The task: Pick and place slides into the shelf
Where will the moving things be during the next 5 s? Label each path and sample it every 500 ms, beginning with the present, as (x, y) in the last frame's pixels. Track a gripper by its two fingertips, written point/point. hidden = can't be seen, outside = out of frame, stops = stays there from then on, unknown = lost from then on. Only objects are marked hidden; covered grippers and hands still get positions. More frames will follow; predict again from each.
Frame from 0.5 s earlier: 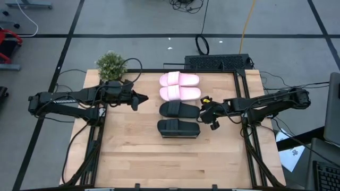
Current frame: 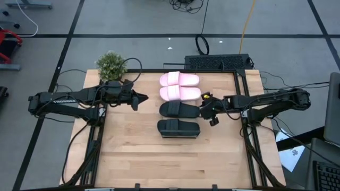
robot's left gripper: (148, 96)/(149, 98) (145, 99)/(147, 100) (148, 112)/(148, 114) (147, 143)/(146, 146) (151, 124)/(150, 127) (134, 112)/(133, 115) (137, 111)/(137, 114) (138, 114)/(138, 117) stops
robot's right gripper: (200, 112)/(198, 107) (205, 107)/(205, 102) (214, 107)/(215, 101) (222, 117)/(220, 112) (217, 113)/(216, 108) (227, 111)/(226, 105) (219, 115)/(218, 110) (219, 115)/(218, 109) (218, 116)/(216, 111) (215, 117)/(213, 112) (214, 118)/(213, 113)

